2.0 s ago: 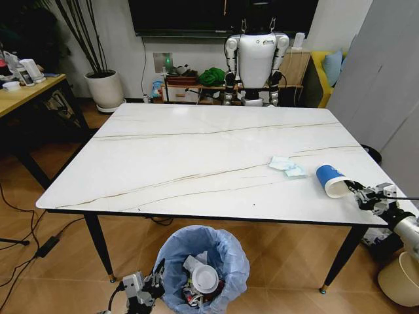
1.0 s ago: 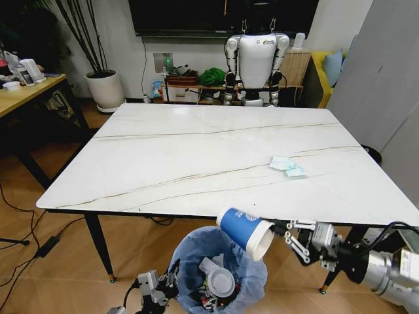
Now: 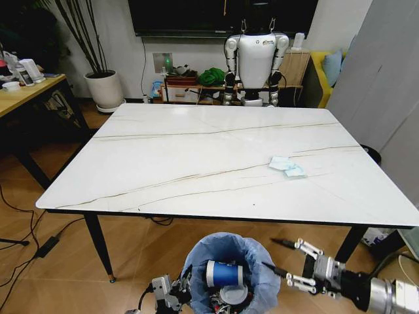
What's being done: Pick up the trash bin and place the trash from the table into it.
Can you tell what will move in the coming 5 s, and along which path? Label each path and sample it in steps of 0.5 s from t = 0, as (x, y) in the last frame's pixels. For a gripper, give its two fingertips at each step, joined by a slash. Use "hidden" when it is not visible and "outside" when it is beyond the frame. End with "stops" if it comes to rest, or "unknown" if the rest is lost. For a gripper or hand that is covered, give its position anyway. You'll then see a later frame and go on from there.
trash bin with blue liner: (231, 277) (222, 277) (212, 277) (211, 276) (207, 275) (206, 275) (207, 275) (211, 275) (216, 275) (220, 273) (223, 273)
blue and white paper cup: (225, 274) (214, 274) (204, 274) (203, 273) (201, 273) (200, 272) (200, 273) (204, 273) (209, 273) (213, 270) (215, 271)
light blue crumpled tissue: (287, 167) (287, 167) (287, 167) (287, 167) (287, 167) (287, 167) (285, 167) (268, 180) (240, 202) (238, 245) (241, 263)
robot's left gripper: (190, 267)/(190, 267) (181, 268)/(181, 268) (171, 268)/(171, 268) (170, 268)/(170, 268) (167, 267)/(167, 267) (166, 267)/(166, 267) (167, 267)/(167, 267) (169, 268)/(169, 268) (176, 268)/(177, 268) (179, 262)/(179, 262) (182, 263)/(182, 263)
robot's right gripper: (272, 246)/(266, 266) (315, 167)/(292, 183) (324, 161)/(303, 169) (314, 164)/(295, 171) (307, 166)/(288, 172) (301, 170)/(290, 174) (297, 173)/(296, 173) (298, 166)/(298, 166) (260, 195)/(259, 195) (259, 248)/(259, 248) (262, 260)/(261, 264)

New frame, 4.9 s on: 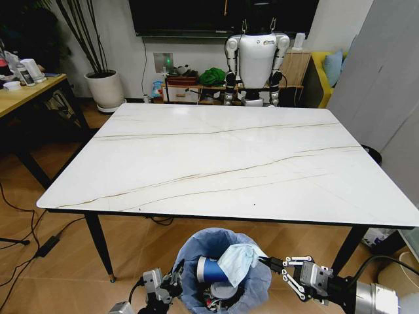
trash bin with blue liner: (223, 273) (225, 275) (224, 277) (214, 276) (206, 276) (201, 278) stops
blue and white paper cup: (215, 270) (216, 273) (215, 274) (206, 272) (199, 272) (195, 275) stops
light blue crumpled tissue: (240, 261) (244, 271) (233, 281) (224, 279) (217, 278) (213, 281) stops
robot's left gripper: (182, 262)/(182, 262) (184, 266)/(184, 266) (183, 267)/(183, 267) (177, 269)/(178, 269) (164, 264)/(164, 264) (163, 268)/(163, 268) (160, 271)/(161, 271) stops
robot's right gripper: (262, 261)/(262, 261) (265, 253)/(259, 273) (269, 247)/(259, 286) (303, 182)/(280, 207) (383, 178)/(351, 188) (417, 232)/(383, 232) (418, 232)/(386, 232) (407, 227)/(378, 227) (407, 229)/(377, 229) stops

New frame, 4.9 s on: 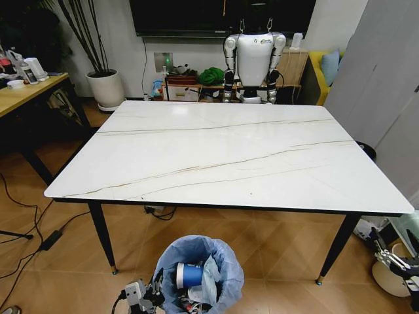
trash bin with blue liner: (198, 278) (199, 277) (199, 277) (196, 277) (197, 278) (197, 279) (193, 279) (190, 277) (187, 278) (184, 278) (183, 277)
blue and white paper cup: (192, 276) (195, 275) (196, 274) (194, 275) (194, 277) (194, 278) (191, 277) (187, 276) (185, 276) (183, 276) (182, 275)
light blue crumpled tissue: (211, 279) (213, 279) (214, 278) (211, 279) (211, 281) (211, 282) (208, 281) (204, 279) (201, 278) (198, 278) (197, 276)
robot's left gripper: (160, 271)/(160, 271) (164, 267)/(164, 267) (159, 271)/(159, 271) (158, 271)/(159, 271) (158, 271)/(158, 271) (159, 272)/(159, 272) (155, 272)/(155, 272) (152, 271)/(152, 271) (151, 272)/(151, 272) (148, 272)/(148, 272) (147, 271)/(147, 271)
robot's right gripper: (405, 230)/(375, 230) (402, 231)/(373, 231) (400, 229)/(371, 229) (396, 231)/(367, 232) (396, 231)/(366, 232) (397, 231)/(367, 232) (399, 232)/(369, 233) (398, 233)/(368, 234) stops

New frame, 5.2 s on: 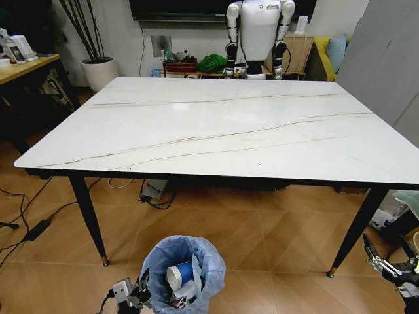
trash bin with blue liner: (183, 276) (181, 276) (179, 276) (176, 274) (174, 272) (173, 270) (172, 269) (172, 267) (171, 264) stops
blue and white paper cup: (181, 275) (180, 274) (178, 274) (175, 272) (174, 270) (172, 267) (172, 266) (171, 264) (170, 262) stops
light blue crumpled tissue: (197, 275) (195, 275) (194, 274) (190, 272) (189, 269) (187, 266) (187, 265) (187, 262) (186, 260) stops
robot's left gripper: (147, 271)/(147, 271) (145, 271)/(145, 271) (144, 271)/(144, 271) (141, 270)/(141, 269) (140, 268)/(140, 268) (138, 266)/(138, 266) (139, 265)/(139, 265) (137, 263)/(138, 263) (135, 260)/(135, 260) stops

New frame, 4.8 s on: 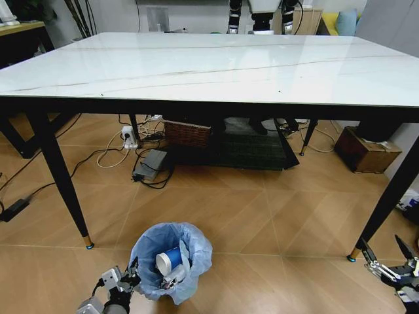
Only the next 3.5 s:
trash bin with blue liner: (171, 262) (170, 261) (169, 258) (170, 255) stops
blue and white paper cup: (170, 260) (169, 259) (167, 257) (167, 253) stops
light blue crumpled tissue: (185, 258) (185, 256) (183, 254) (184, 250) stops
robot's left gripper: (136, 260)/(136, 260) (135, 258)/(135, 258) (133, 257)/(135, 256) (132, 255)/(135, 253) (125, 255)/(141, 247) (119, 250)/(146, 243) (120, 243)/(148, 241) (117, 243)/(146, 241)
robot's right gripper: (393, 236)/(364, 239) (393, 236)/(364, 239) (393, 236)/(364, 239) (394, 236)/(365, 239) (401, 234)/(370, 236) outside/(396, 215) (406, 226)/(373, 224) (393, 226)/(361, 224)

